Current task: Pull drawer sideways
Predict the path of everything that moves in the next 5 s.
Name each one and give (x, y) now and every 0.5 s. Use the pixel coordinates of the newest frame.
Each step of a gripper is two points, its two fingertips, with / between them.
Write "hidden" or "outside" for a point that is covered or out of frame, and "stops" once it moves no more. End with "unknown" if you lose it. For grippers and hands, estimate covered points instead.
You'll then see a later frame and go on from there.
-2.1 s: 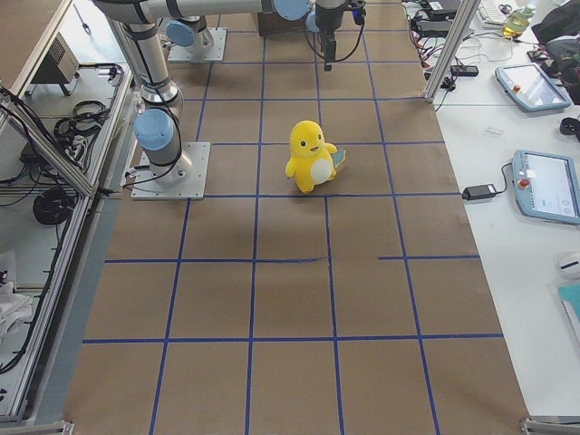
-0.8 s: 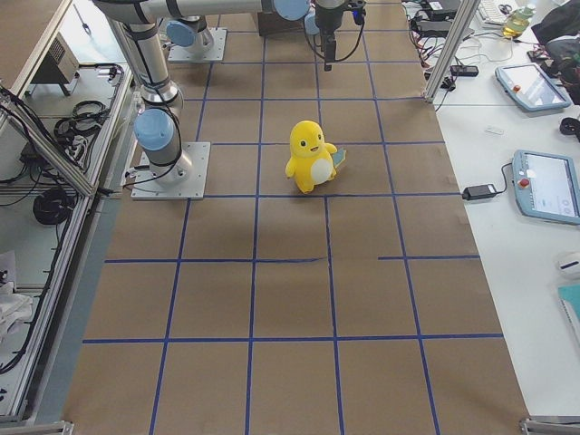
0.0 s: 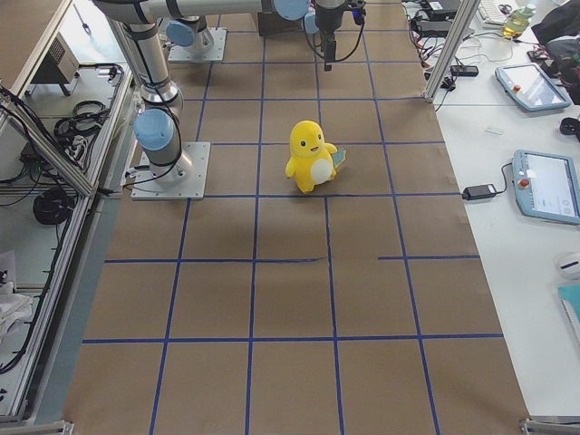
robot's left gripper: outside/(306, 11) outside/(305, 9) outside/(305, 9) outside/(306, 8) (309, 1)/(306, 8) (308, 1)/(306, 7) (309, 2)/(307, 7) (312, 5)/(310, 10) (312, 10)/(310, 16) stops

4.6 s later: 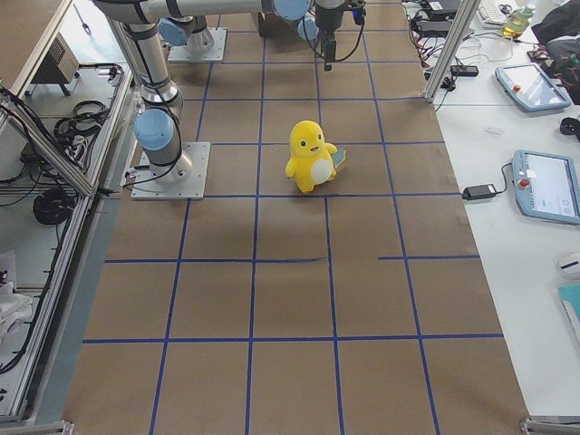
robot's left gripper: (315, 13)/(312, 19) (315, 14)/(312, 19) (316, 11)/(311, 23) (319, 7)/(311, 26) (322, 5)/(316, 24) outside/(318, 2) outside outside outside stops

